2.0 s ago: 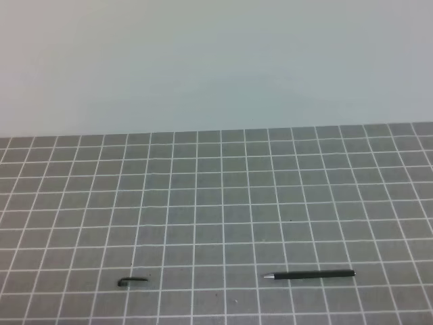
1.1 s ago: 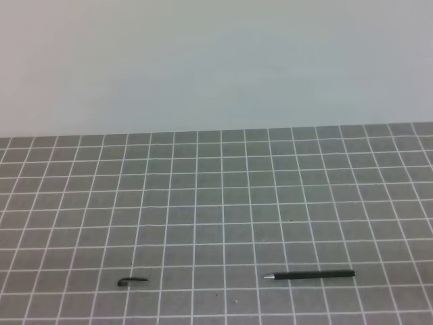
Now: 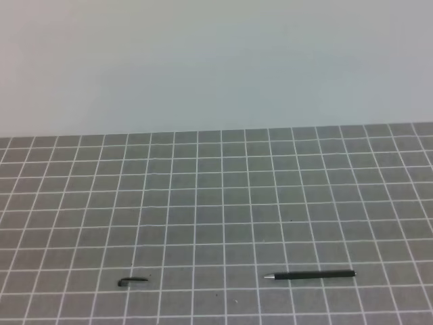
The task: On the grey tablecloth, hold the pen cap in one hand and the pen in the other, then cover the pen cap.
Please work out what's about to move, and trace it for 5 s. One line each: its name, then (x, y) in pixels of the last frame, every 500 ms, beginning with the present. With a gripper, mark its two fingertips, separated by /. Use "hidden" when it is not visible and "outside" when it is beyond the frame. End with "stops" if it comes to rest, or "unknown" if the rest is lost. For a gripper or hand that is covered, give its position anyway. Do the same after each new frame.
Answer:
black pen: (310, 275) (310, 275) (310, 275) (310, 275) (310, 275) (311, 273) (312, 261) (295, 247) (298, 267) (295, 271) (297, 268)
left gripper: outside (30, 322)/(29, 273) (49, 288)/(51, 252) (61, 277)/(67, 240) (63, 281)/(73, 239) (64, 285)/(77, 240) (65, 275)/(83, 230) (67, 261)/(99, 220) (105, 272)/(130, 247) (111, 302)/(136, 285) (105, 300)/(127, 284)
right gripper: outside outside (417, 274)/(391, 269) (383, 287)/(360, 279) (374, 295)/(355, 285) (373, 297)/(355, 285) (372, 285)/(354, 270) (353, 272)/(339, 262) (354, 287)/(342, 282) (342, 298)/(335, 290) (343, 295)/(337, 287)

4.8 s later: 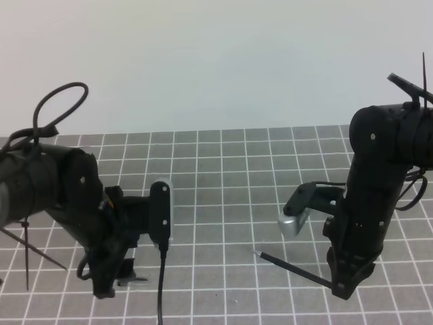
black pen: (297, 270) (297, 265) (297, 263) (298, 265) (287, 274) (267, 269) (237, 292) (204, 324) (225, 324) (219, 318) (214, 313)
clear pen cap with black clip: (133, 282) (133, 282) (132, 285) (127, 278) hidden hidden hidden (133, 267) (137, 267) (136, 270) (135, 272)
left gripper: (105, 296)/(127, 279) (105, 307)/(126, 291) (104, 316)/(124, 297) (97, 311)/(120, 285) (73, 272)/(94, 237) (51, 303)/(69, 273) (81, 295)/(94, 272) (124, 272)/(131, 256) (128, 272)/(134, 253) (128, 275)/(134, 256) (127, 278)/(134, 259)
right gripper: (344, 297)/(337, 289) (343, 292)/(337, 284) (343, 289)/(337, 281) (345, 292)/(338, 283) (333, 304)/(327, 295) (315, 306)/(308, 296) (297, 314)/(290, 309) (280, 324)/(272, 324) (298, 324)/(290, 324) (290, 324)/(282, 324) (282, 324)/(274, 324)

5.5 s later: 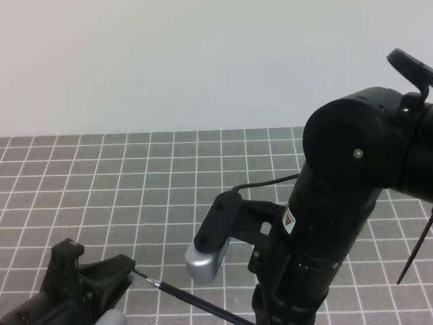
black pen: (208, 307) (208, 307) (205, 309) (197, 305) (193, 297) (195, 298) (197, 301) (198, 293) (221, 256) (258, 202) (271, 228)
clear pen cap with black clip: (134, 274) (137, 271) (138, 272) (142, 274) (147, 276) (149, 278) (149, 284) (151, 276) (185, 235) (239, 174) (262, 200)
left gripper: (127, 280)/(133, 261) (129, 276)/(136, 257) (131, 277)/(137, 257) (134, 280)/(140, 260) (138, 282)/(144, 264) (140, 285)/(145, 266) (141, 290)/(145, 272) (152, 304)/(155, 270) (145, 311)/(141, 250) (122, 311)/(110, 217) (126, 298)/(101, 238)
right gripper: (274, 324)/(266, 324) (273, 324)/(265, 324) (270, 324)/(262, 324) (260, 324)/(252, 323) (253, 324)/(244, 319) (255, 324)/(247, 319) (256, 324)/(248, 318) (257, 324)/(249, 312) (267, 293)/(260, 280) (283, 242)/(278, 232) (288, 269)/(279, 268)

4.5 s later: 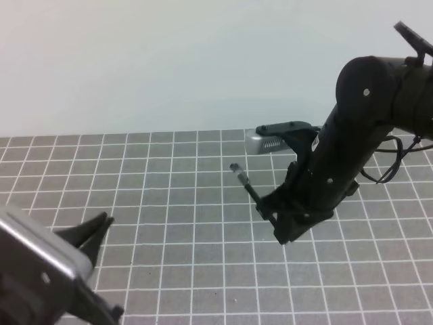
black pen: (258, 202) (271, 228) (272, 233) (273, 239) (275, 244) stops
clear pen cap with black clip: (239, 174) (262, 200) (265, 205) (267, 210) (270, 215) (271, 217) stops
left gripper: (122, 311)/(110, 217) (126, 298)/(101, 238) (127, 299)/(103, 238) (129, 299)/(105, 239) (131, 300)/(106, 240) (132, 300)/(109, 236) (113, 287)/(91, 207) (44, 268)/(46, 195) (37, 251)/(43, 217) (42, 236)/(38, 219) (17, 221)/(9, 204)
right gripper: (283, 242)/(278, 232) (288, 269)/(279, 268) (289, 274)/(278, 273) (290, 279)/(277, 278) (291, 284)/(276, 282) (297, 283)/(273, 282) (311, 241)/(285, 229) (380, 209)/(355, 181) outside outside outside

